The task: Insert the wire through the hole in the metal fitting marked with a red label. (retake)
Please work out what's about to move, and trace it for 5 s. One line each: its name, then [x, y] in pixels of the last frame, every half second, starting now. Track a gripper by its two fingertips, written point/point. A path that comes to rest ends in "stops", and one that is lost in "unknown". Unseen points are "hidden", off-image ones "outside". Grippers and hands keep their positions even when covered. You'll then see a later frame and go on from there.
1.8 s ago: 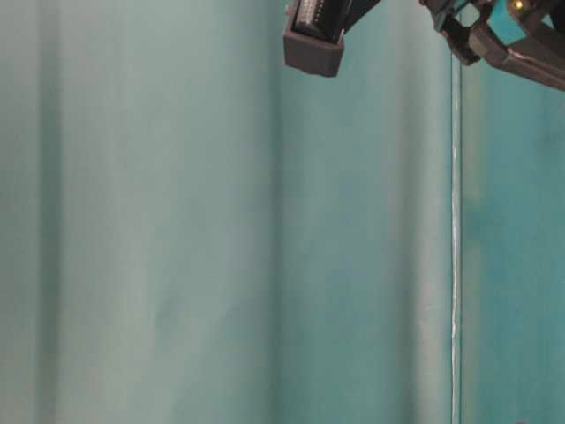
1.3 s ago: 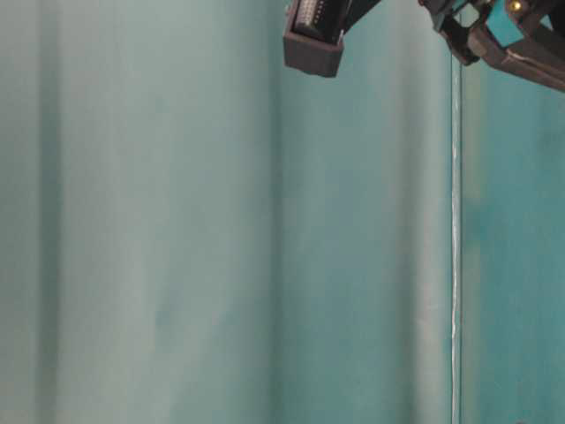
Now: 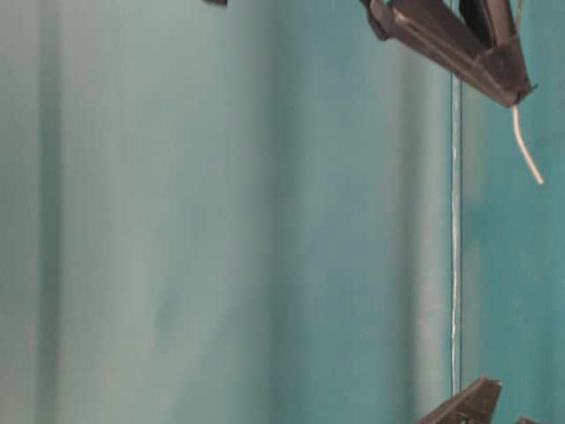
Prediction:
left gripper: [493, 381]/[526, 420] [552, 366]/[559, 408] outside outside outside outside outside outside outside outside outside

